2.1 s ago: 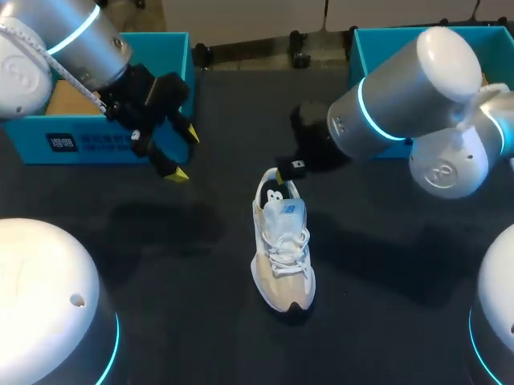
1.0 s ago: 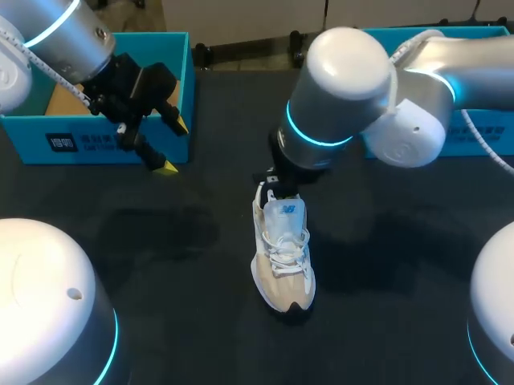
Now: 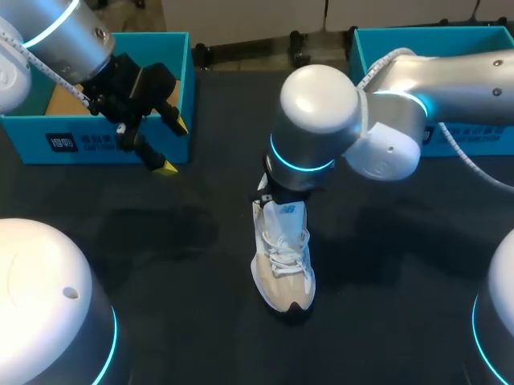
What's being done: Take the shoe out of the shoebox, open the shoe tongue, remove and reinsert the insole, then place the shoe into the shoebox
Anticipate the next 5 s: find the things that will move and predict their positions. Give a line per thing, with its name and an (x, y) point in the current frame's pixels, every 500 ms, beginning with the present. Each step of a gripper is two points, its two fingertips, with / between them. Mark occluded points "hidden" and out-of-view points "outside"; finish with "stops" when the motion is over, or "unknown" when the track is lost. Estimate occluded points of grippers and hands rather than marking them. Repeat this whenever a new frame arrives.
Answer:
robot's right gripper: (279, 212)/(279, 212) (274, 194)/(274, 194) (276, 205)/(276, 205) (273, 198)/(273, 198) (277, 209)/(277, 209) (279, 219)/(279, 219) (283, 211)/(283, 211) (285, 213)/(285, 213) (269, 218)/(299, 214) (262, 221)/(304, 215) (260, 219)/(303, 212)

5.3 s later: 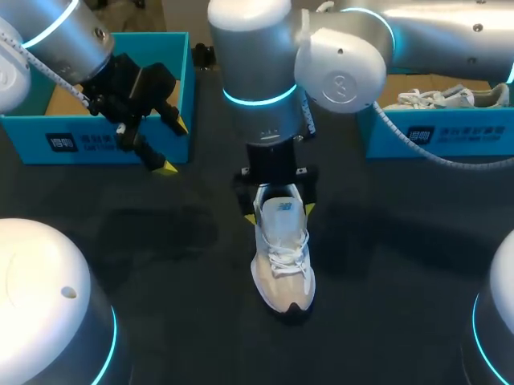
robot's right gripper: (257, 222)/(303, 214) (273, 223)/(290, 220) (274, 222)/(284, 220) (271, 219)/(284, 217) (263, 207)/(288, 195) (259, 209)/(287, 180) (273, 191)/(287, 155) (276, 189)/(282, 154) (278, 197)/(280, 163) (280, 197)/(281, 166) (277, 189)/(278, 175)

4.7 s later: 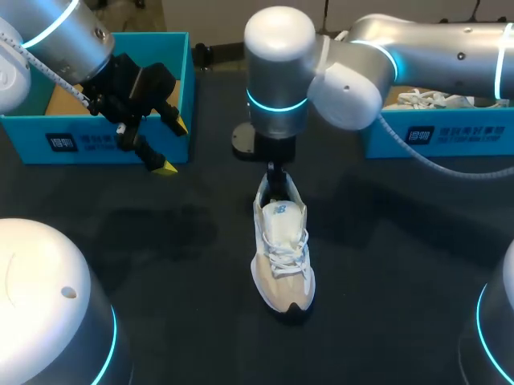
white and beige sneaker: (283, 242) (271, 233) (270, 215) (287, 164) (296, 141) (306, 119) (326, 96) (352, 73) (379, 50) (400, 38) (437, 28)
robot's right gripper: (277, 196)/(278, 168) (276, 184)/(277, 179) (276, 166)/(277, 162) (290, 116)/(290, 112) (311, 66)/(311, 62) (313, 59)/(313, 54) (320, 48)/(320, 44) (360, 15)/(360, 11) outside outside outside

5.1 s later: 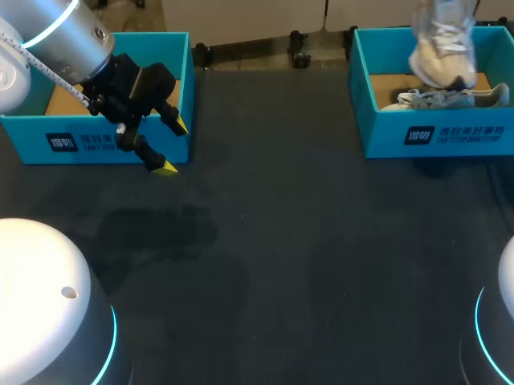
white and beige sneaker: (444, 26) (474, 29) (475, 30) (461, 24) (451, 12) (447, 5) (445, 15) (439, 35) (433, 55) (439, 53) (437, 50)
robot's right gripper: outside outside outside (502, 0)/outside (510, 3)/outside (510, 3)/outside (511, 14)/outside (497, 38)/(501, 37) (491, 48)/(495, 47) (498, 45)/(503, 44) (499, 32)/(504, 31)

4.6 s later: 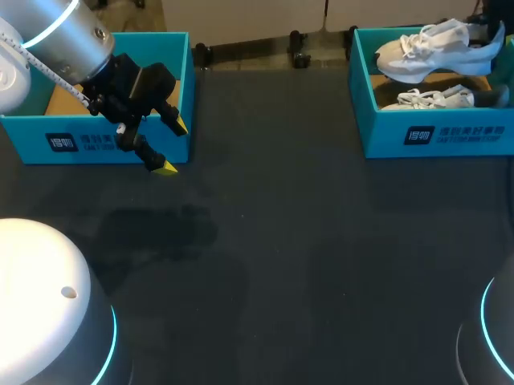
white and beige sneaker: (440, 52) (437, 49) (434, 48) (434, 48) (441, 37) (447, 42) (439, 57) (434, 68) (433, 73) stops
robot's right gripper: (500, 43)/(504, 42) (497, 33)/(501, 32) (491, 39)/(496, 38) (492, 41)/(496, 40) (505, 25)/(510, 24) (507, 35)/(512, 33) (498, 51)/(502, 50) (493, 60)/(497, 59) (491, 69)/(495, 68) (488, 73)/(492, 72) (483, 74)/(497, 70)

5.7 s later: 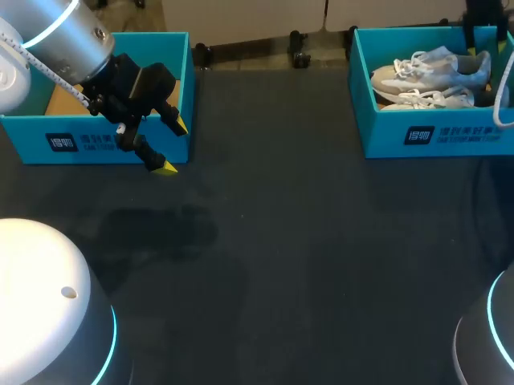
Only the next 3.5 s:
robot's left gripper: (182, 136)/(173, 171) (182, 136)/(173, 171) (182, 136)/(173, 171) (176, 129)/(175, 160) (164, 113)/(181, 130) (143, 108)/(175, 113) (138, 109)/(180, 108) (130, 103)/(174, 104)
robot's right gripper: (477, 56)/(497, 52) (470, 44)/(497, 40) (463, 46)/(497, 44) (454, 57)/(496, 55) (457, 63)/(501, 62) (458, 66)/(504, 65) (461, 73)/(507, 74) (459, 76)/(504, 78)

